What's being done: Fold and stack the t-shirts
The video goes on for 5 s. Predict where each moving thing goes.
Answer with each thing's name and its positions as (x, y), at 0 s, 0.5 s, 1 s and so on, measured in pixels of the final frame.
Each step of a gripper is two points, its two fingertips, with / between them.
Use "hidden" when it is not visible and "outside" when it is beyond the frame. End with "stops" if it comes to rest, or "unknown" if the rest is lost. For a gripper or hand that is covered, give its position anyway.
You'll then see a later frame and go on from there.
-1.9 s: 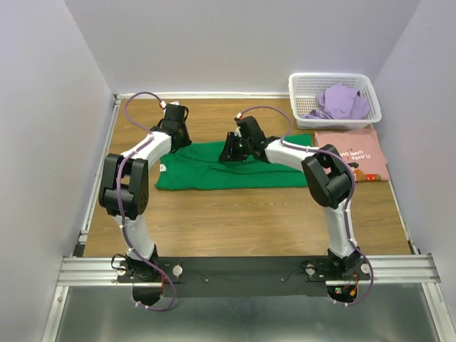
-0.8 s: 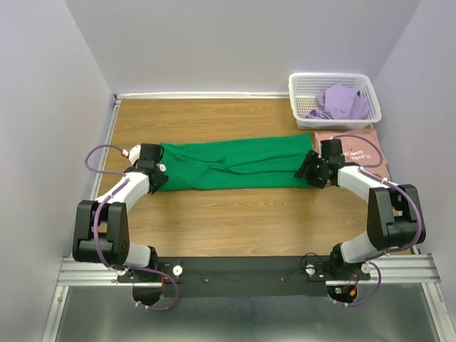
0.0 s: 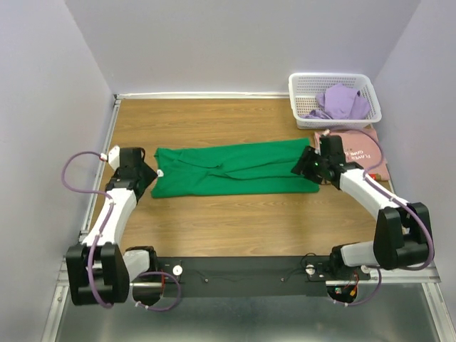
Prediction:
robot's left gripper: (139, 187)/(151, 176) (157, 171)/(176, 163) (170, 175)/(189, 168) (169, 175)/(189, 168) (170, 175)/(189, 169) (169, 175)/(189, 169) (169, 175)/(188, 169) (187, 169)/(202, 165) (202, 159)/(207, 157) (188, 157)/(192, 154) (184, 153)/(197, 145)
robot's right gripper: (292, 171)/(304, 176) (259, 173)/(274, 175) (259, 174)/(274, 177) (261, 160)/(277, 163) (258, 156)/(274, 157) (245, 176)/(260, 176) (246, 162)/(261, 163) (276, 150)/(290, 153) (282, 167)/(295, 171) (290, 173)/(301, 180) (290, 176)/(303, 183)

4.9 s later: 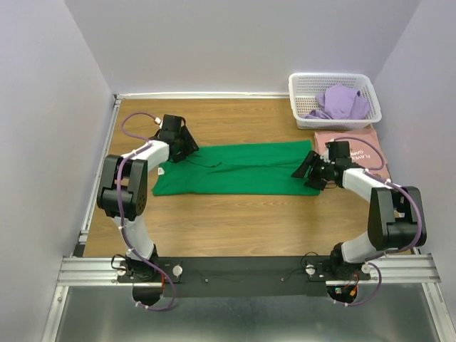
green t-shirt: (237, 170) (237, 170) (236, 169) (230, 173) (223, 181) (222, 183) (221, 185) (224, 180) (228, 174) (235, 167) (235, 167)
robot's left gripper: (185, 156)/(196, 149) (170, 168)/(182, 159) (170, 184)/(180, 177) (165, 159)/(175, 154) (163, 133)/(176, 129) (164, 120)/(183, 111) (187, 149)/(204, 144) (196, 140)/(210, 137) (216, 128)/(229, 126) (223, 120)/(238, 117) (189, 101)/(209, 94)
robot's right gripper: (292, 175)/(304, 183) (278, 176)/(290, 177) (281, 188)/(292, 188) (259, 210)/(270, 206) (218, 235)/(228, 227) (241, 224)/(255, 212) (245, 230)/(258, 218) (241, 231)/(254, 220) (233, 227)/(247, 217) (232, 224)/(247, 214) (242, 198)/(259, 195)

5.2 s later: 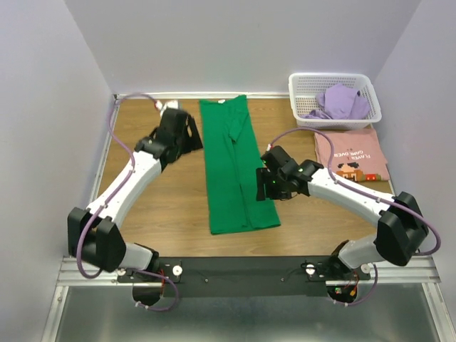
green t-shirt: (235, 167) (235, 167) (235, 167) (235, 167) (235, 167) (235, 167) (235, 167) (234, 168) (231, 152) (230, 143) (230, 142)
robot's left gripper: (179, 148)/(199, 143) (197, 215)/(215, 213) (202, 218)/(219, 216) (203, 218)/(220, 216) (204, 220)/(220, 219) (206, 222)/(218, 222) (206, 231)/(217, 231) (212, 232)/(212, 232) (205, 192)/(205, 192) (198, 156)/(198, 156) (200, 151)/(200, 151)
robot's right gripper: (258, 199)/(273, 198) (269, 218)/(281, 218) (269, 221)/(280, 221) (270, 214)/(281, 215) (275, 220)/(282, 220) (275, 221)/(275, 221) (275, 221)/(275, 221) (273, 221)/(273, 221) (265, 181)/(265, 181) (259, 155)/(259, 155) (262, 154)/(262, 154)

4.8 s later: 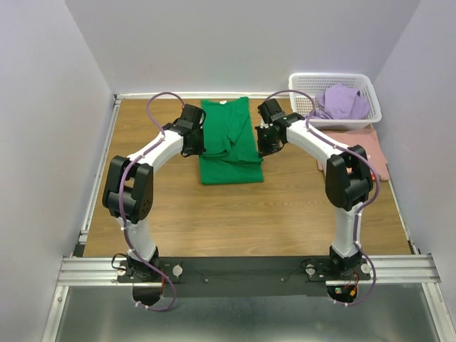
green t-shirt: (230, 142) (230, 141) (230, 141) (230, 141) (230, 141) (228, 142) (226, 145) (224, 150) stops
robot's left gripper: (199, 153)/(199, 153) (200, 156)/(200, 156) (194, 158)/(201, 157) (209, 152)/(221, 150) (215, 180)/(217, 179) (216, 180)/(218, 179) (216, 184)/(218, 183) (207, 185)/(215, 182) (202, 159)/(203, 159) (199, 161)/(200, 161) (204, 168)/(208, 166)
robot's right gripper: (261, 156)/(261, 156) (262, 153)/(262, 153) (261, 155)/(263, 154) (243, 152)/(258, 147) (241, 162)/(257, 152) (241, 161)/(256, 150) (240, 141)/(256, 131) (243, 137)/(260, 130) (252, 137)/(252, 137) (255, 150)/(255, 150) (249, 161)/(249, 161)

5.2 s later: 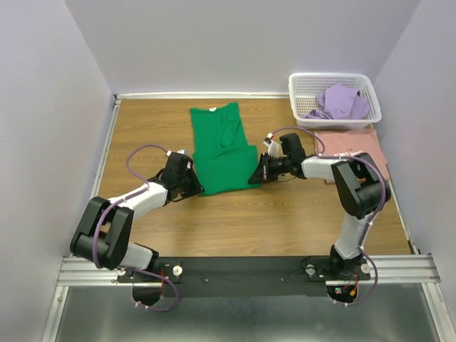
robot's left gripper: (202, 190)/(203, 189) (198, 190)/(199, 190) (182, 191)/(198, 183) (183, 198)/(198, 187) (194, 203)/(203, 187) (198, 200)/(204, 186) (202, 195)/(205, 186) (188, 190)/(197, 176) (147, 155)/(166, 145) (141, 156)/(163, 149) (143, 158)/(164, 151)
robot's right gripper: (249, 181)/(249, 181) (257, 185)/(257, 185) (250, 176)/(255, 177) (242, 178)/(252, 176) (249, 186)/(260, 182) (255, 186)/(267, 182) (257, 188)/(269, 184) (256, 191)/(267, 183) (253, 193)/(258, 181) (251, 188)/(253, 175) (252, 183)/(252, 183)

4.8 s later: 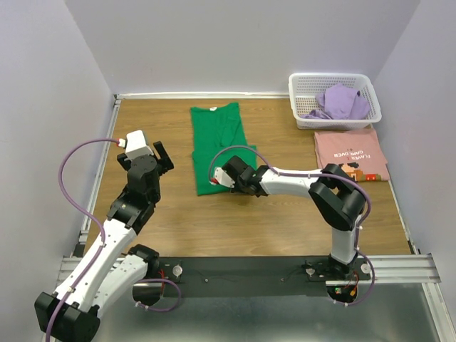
green t-shirt: (223, 150) (225, 156) (226, 161) (227, 162) (227, 162) (227, 163) (228, 178) (229, 187) (228, 176) (234, 169) (236, 164)
robot's left gripper: (140, 157)/(162, 150) (162, 173)/(179, 163) (178, 198)/(192, 189) (184, 209)/(198, 202) (190, 204)/(200, 198) (196, 201)/(196, 201) (189, 210)/(189, 210) (191, 204)/(191, 204) (198, 162)/(198, 162) (214, 144)/(214, 144) (220, 138)/(220, 138)
robot's right gripper: (252, 183)/(252, 182) (250, 192)/(250, 192) (250, 199)/(250, 199) (249, 201)/(249, 201) (249, 202)/(249, 202) (248, 202)/(248, 202) (246, 221)/(246, 221) (236, 215)/(236, 215) (251, 181)/(251, 181) (260, 167)/(260, 167) (264, 165)/(264, 165)

